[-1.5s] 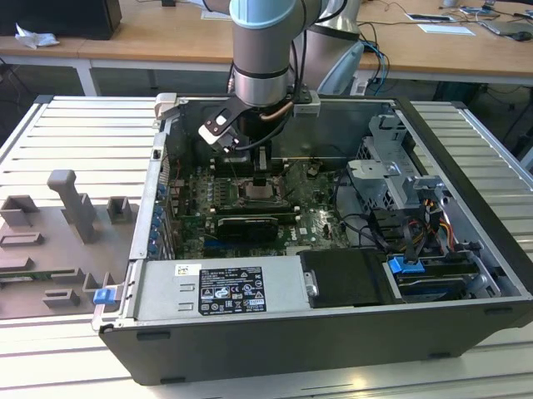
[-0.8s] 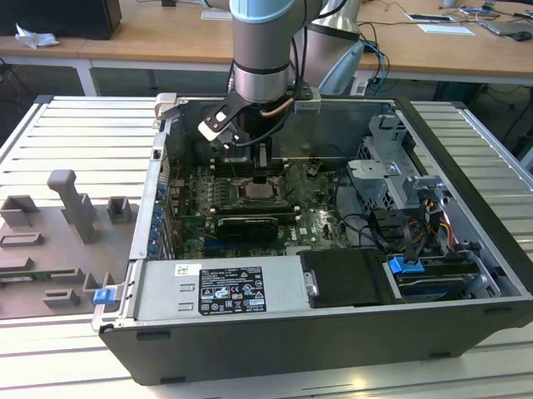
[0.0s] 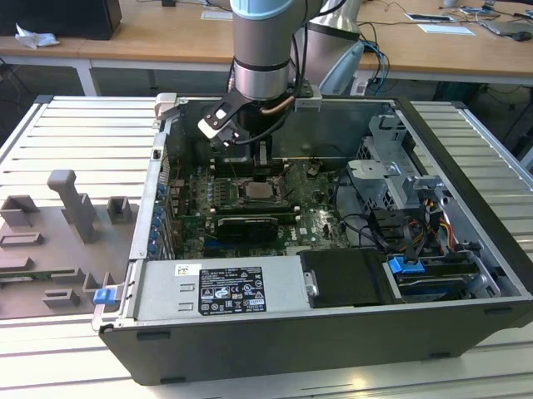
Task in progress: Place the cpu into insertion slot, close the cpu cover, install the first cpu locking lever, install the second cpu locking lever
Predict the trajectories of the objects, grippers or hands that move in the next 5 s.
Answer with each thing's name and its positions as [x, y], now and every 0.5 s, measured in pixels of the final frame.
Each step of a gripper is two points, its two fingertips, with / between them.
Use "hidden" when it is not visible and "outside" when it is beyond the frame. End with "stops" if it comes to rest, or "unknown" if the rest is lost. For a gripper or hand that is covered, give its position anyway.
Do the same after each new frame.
gripper: [260, 183]/[260, 182] [260, 182]/[260, 182] [261, 170]/[261, 170] [266, 167]/[266, 167] [269, 167]/[269, 166] [270, 163]/[270, 163] [279, 163]/[279, 163] [286, 163]/[286, 162] [297, 164]/[297, 164] [301, 166]/[301, 165] [305, 166]/[305, 166]

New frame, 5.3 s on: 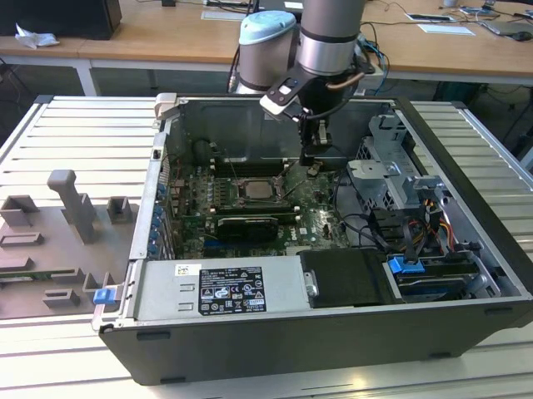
gripper: [307, 166]/[307, 166] [310, 167]/[310, 167] [311, 169]/[311, 169] [311, 171]/[311, 170] [308, 171]/[308, 170] [304, 171]/[304, 170] [301, 171]/[301, 171] [299, 171]/[299, 171] [298, 171]/[298, 171] [296, 171]/[296, 171] [293, 171]/[293, 171]

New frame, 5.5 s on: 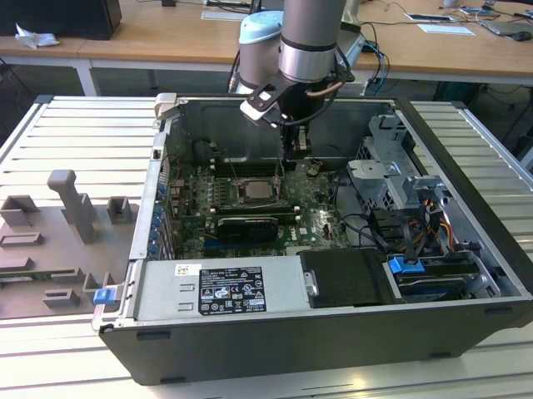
metal CPU socket cover: [276, 176] [272, 180] [268, 183] [264, 186] [261, 190] stops
gripper: [288, 171]/[288, 171] [281, 172]/[280, 172] [276, 174]/[276, 174] [270, 177]/[270, 176] [266, 178]/[266, 178] [265, 178]/[265, 178] [264, 178]/[264, 178] [263, 178]/[263, 178] [263, 177]/[263, 177] [263, 174]/[263, 173] [264, 166]/[264, 166]

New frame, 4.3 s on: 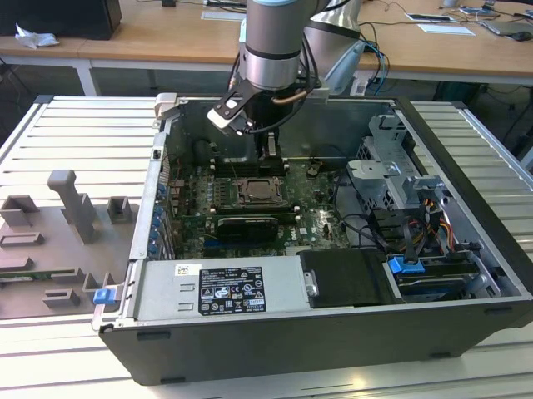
gripper: [263, 176]/[263, 176] [264, 171]/[264, 170] [265, 157]/[265, 157] stops

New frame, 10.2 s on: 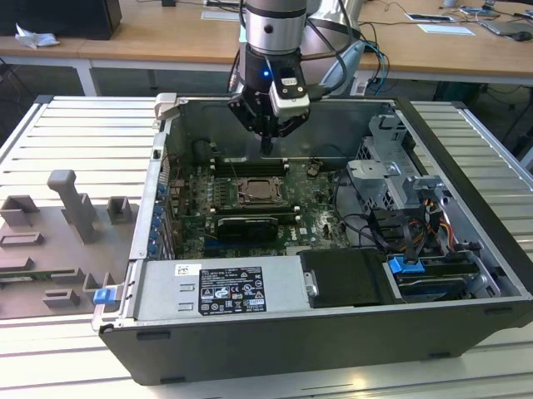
gripper: [267, 155]/[266, 155] [267, 155]/[266, 155] [267, 155]/[266, 155] [267, 155]/[266, 155] [266, 155]/[265, 155] [262, 155]/[261, 155] [257, 155]/[257, 155] [252, 155]/[251, 155] [245, 155]/[245, 155] [239, 155]/[239, 155] [237, 156]/[236, 156]

